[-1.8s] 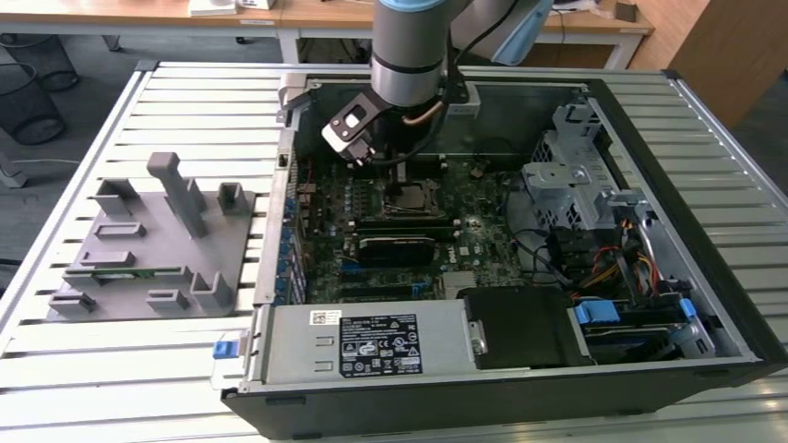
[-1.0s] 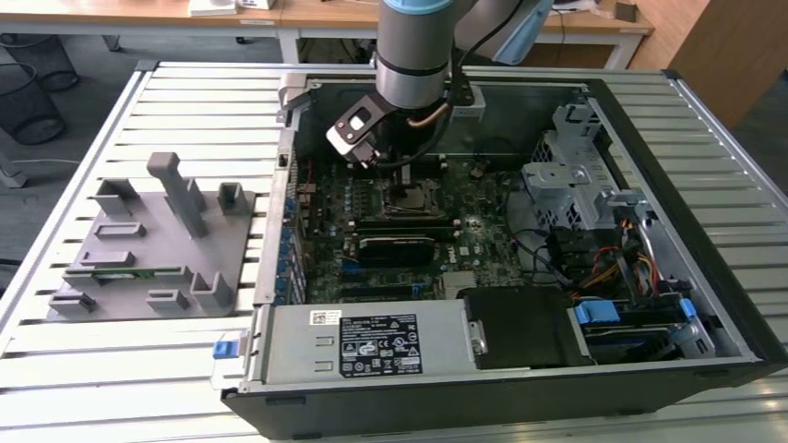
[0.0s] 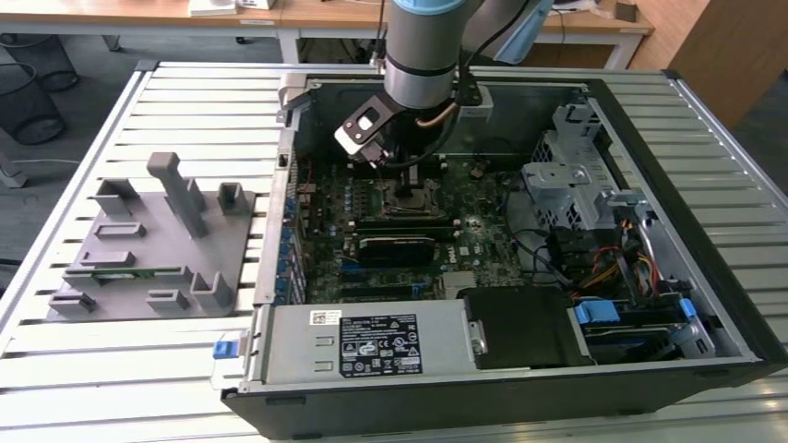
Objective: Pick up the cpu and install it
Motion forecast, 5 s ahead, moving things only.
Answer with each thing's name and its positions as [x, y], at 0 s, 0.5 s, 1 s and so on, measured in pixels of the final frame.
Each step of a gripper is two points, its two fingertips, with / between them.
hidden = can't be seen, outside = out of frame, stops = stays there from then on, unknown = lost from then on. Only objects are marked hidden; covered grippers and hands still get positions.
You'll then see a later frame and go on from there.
gripper: [401, 201]/[401, 200] [402, 200]/[402, 200] [402, 198]/[402, 198] [403, 194]/[403, 194] [403, 189]/[403, 189] stops

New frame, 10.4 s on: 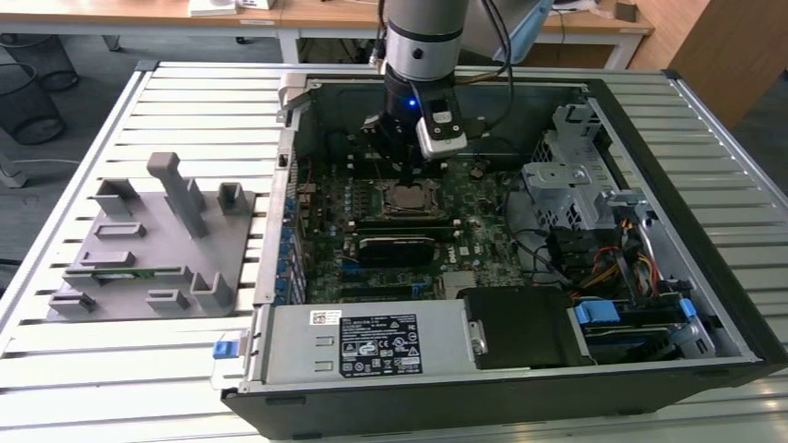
gripper: [405, 189]/[404, 188] [405, 189]/[405, 189] [405, 189]/[404, 189] [398, 189]/[397, 189] [397, 190]/[396, 190] [391, 190]/[391, 190] [381, 190]/[381, 190] [373, 190]/[372, 190] [369, 190]/[369, 190] stops

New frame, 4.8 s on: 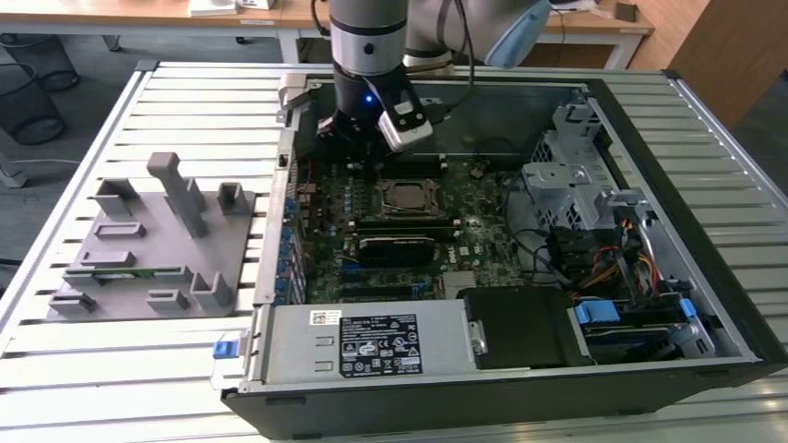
gripper: [368, 186]/[368, 186] [367, 183]/[367, 183] [365, 181]/[365, 181] [363, 179]/[363, 179] [363, 175]/[362, 175] [362, 171]/[362, 171] [362, 168]/[361, 168] [362, 163]/[361, 163] [362, 161]/[362, 161] [369, 161]/[368, 161] [374, 161]/[374, 161]

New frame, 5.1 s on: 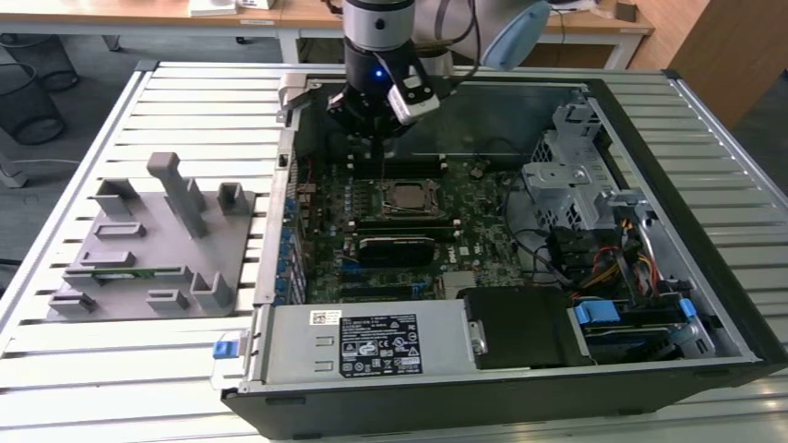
metal CPU socket lever: [383, 165] [385, 165] [393, 168] stops
gripper: [375, 161]/[375, 161] [379, 162]/[378, 162] [381, 162]/[381, 162] [381, 161]/[381, 161] [382, 162]/[381, 162] [386, 164]/[385, 164] [390, 165]/[389, 165] [391, 167]/[390, 167] [395, 167]/[394, 167] stops

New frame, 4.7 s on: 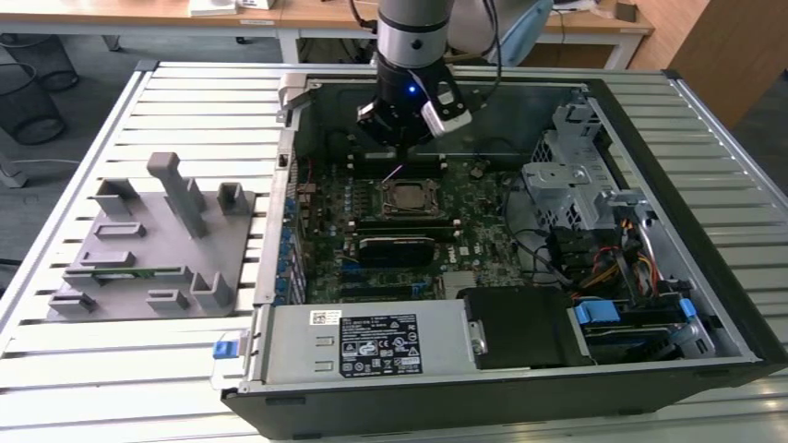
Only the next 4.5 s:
gripper: [399, 167]/[398, 167] [401, 167]/[401, 167] [403, 169]/[403, 169] [405, 170]/[405, 170] [408, 172]/[407, 172] [410, 173]/[409, 173] [411, 175]/[411, 175] stops

